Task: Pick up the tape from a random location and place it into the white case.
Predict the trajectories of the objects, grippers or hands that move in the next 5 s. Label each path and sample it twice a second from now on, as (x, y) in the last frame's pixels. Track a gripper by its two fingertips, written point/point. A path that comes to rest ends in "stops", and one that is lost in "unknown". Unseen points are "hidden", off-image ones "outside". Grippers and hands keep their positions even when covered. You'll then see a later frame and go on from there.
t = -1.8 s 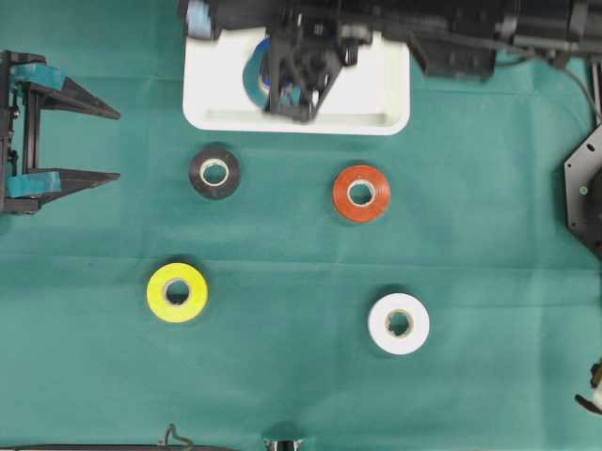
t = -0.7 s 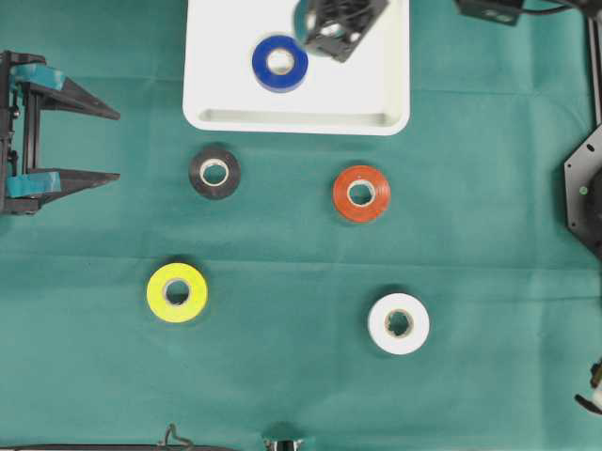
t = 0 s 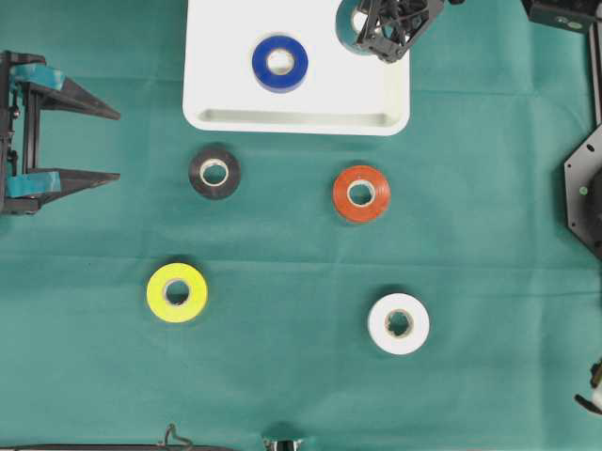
teal tape roll: (365, 25) (363, 27) (362, 46) (360, 66) (358, 64) (357, 71) stops
robot's right gripper: (363, 8)/outside (361, 10)/outside (357, 39)/(367, 21) (355, 57)/(365, 41) (353, 55)/(363, 40) (342, 71)/(373, 22) (343, 71)/(373, 23) (348, 51)/(382, 0) (357, 18)/outside (364, 16)/outside (351, 43)/outside

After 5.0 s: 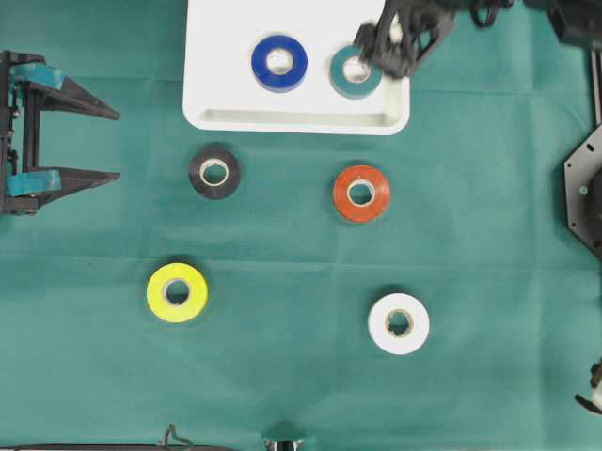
robot's left gripper: (118, 113)/(117, 186) (118, 113)/(117, 186) (118, 113)/(117, 186) (117, 112)/(115, 185) (115, 111)/(114, 185) (115, 112)/(114, 185) (115, 111)/(114, 185) (117, 127)/(111, 201) (116, 133)/(109, 206) (140, 131)/(134, 205) (197, 136)/(192, 209)
robot's right gripper: (348, 48)/outside (315, 170)/(328, 98) (324, 166)/(337, 93) (379, 154)/(390, 78) (429, 150)/(440, 80) (442, 166)/(451, 101) stops

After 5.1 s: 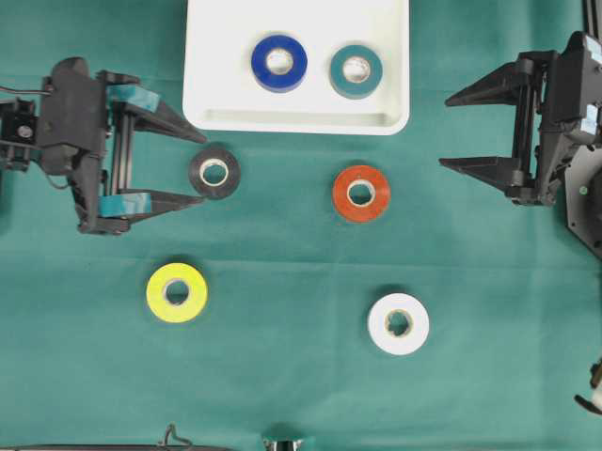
robot's left gripper: (204, 136)/(200, 210) (209, 135)/(205, 207) (202, 140)/(200, 211) (201, 147)/(200, 217) (203, 139)/(202, 208) (203, 140)/(202, 209) (208, 143)/(208, 211) (220, 166)/(220, 228) (218, 168)/(219, 228) stops

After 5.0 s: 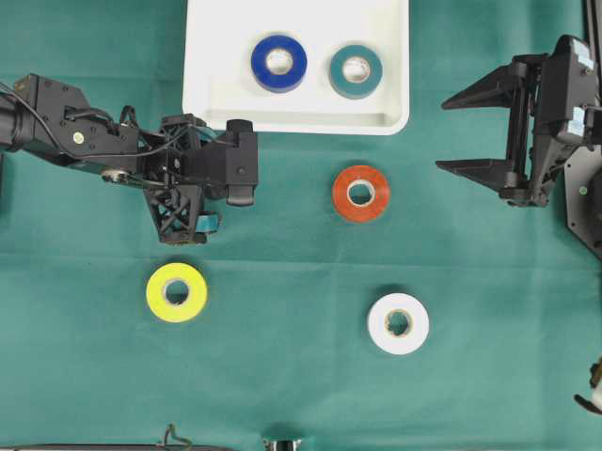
black tape roll: (214, 173) (214, 173) (214, 173) (212, 171) (200, 160) (190, 149) (183, 139) (182, 139) (180, 118) (174, 64) (160, 29)
robot's left gripper: (219, 173)/(220, 229) (215, 194)/(215, 205) (215, 194)/(215, 205) (211, 193)/(211, 204) (204, 179)/(204, 192) (194, 163)/(194, 177) (189, 159)/(189, 173) (189, 159)/(189, 173) (190, 155)/(190, 169) (186, 89)/(188, 103) (168, 46)/(172, 58)

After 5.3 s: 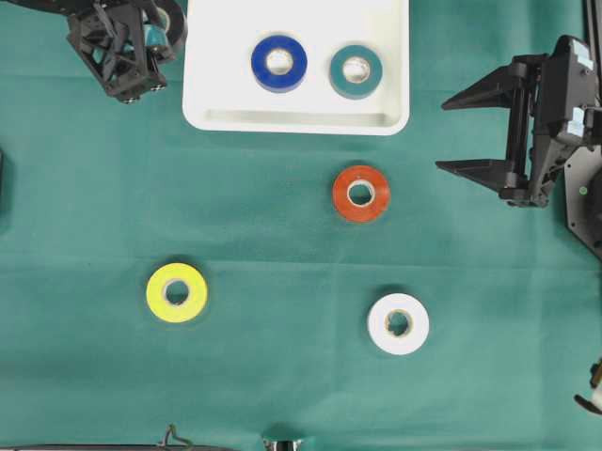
black tape roll: (157, 26) (210, 14) (241, 11) (240, 12) (238, 13) (239, 25) (231, 25) (230, 39) stops
robot's left gripper: (168, 46)/(173, 58) (224, 32)/(228, 45) (252, 25)/(256, 38) (253, 25)/(257, 38) (251, 28)/(254, 40) (251, 43)/(255, 54) (242, 39)/(246, 49) (236, 24)/(252, 65) (232, 19)/(252, 75) outside/(251, 57) (238, 16)/(255, 77)

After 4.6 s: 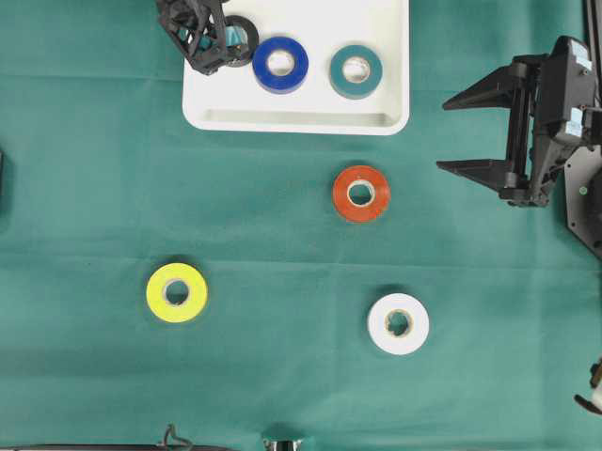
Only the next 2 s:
robot's left gripper: outside/(250, 56) (247, 40)/(261, 103) (266, 107)/(267, 173) (256, 99)/(257, 168) (221, 81)/(223, 156)
robot's right gripper: (440, 171)/(448, 107) (440, 171)/(449, 107) (440, 170)/(449, 107) (442, 165)/(451, 101) (454, 159)/(463, 93)

